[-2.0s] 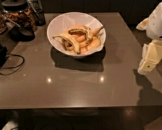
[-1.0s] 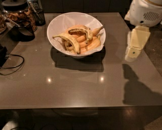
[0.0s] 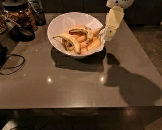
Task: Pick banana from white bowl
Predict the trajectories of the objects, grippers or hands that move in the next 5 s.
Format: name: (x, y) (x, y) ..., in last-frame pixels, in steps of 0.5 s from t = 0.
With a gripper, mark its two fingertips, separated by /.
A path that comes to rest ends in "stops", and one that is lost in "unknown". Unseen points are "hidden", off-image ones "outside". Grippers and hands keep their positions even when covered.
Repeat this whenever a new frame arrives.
robot gripper: (107, 39)/(108, 25) (104, 36)/(105, 23) (100, 33)/(102, 20) (94, 30)/(96, 18) (90, 28)/(92, 17) (86, 27)/(90, 17) (83, 28)/(87, 18) (80, 29)/(85, 19) (80, 31)/(84, 20) (80, 32)/(84, 21) (80, 32)/(84, 22)

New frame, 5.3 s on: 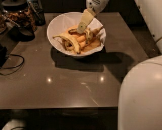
robot gripper: (80, 32)/(84, 22) (79, 32)/(84, 22) (79, 32)/(84, 22) (78, 32)/(84, 22) (77, 31)/(84, 22) (75, 31)/(84, 23) (76, 32)/(85, 25) (76, 34)/(86, 27) (76, 36)/(87, 28) (77, 37)/(87, 29) (79, 36)/(86, 29)

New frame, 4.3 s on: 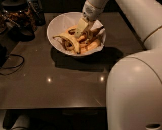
brown-spotted banana: (83, 32) (83, 32) (83, 32) (85, 29) (89, 22) (93, 13) (95, 5) (96, 1) (94, 1) (93, 3) (91, 7)
robot gripper: (77, 37)/(88, 29) (78, 36)/(87, 29) (80, 35)/(86, 29) (83, 32)/(87, 27) (87, 25)/(91, 20) (90, 16)/(94, 10) outside outside outside (88, 3)/(92, 1) (87, 8)/(91, 4)

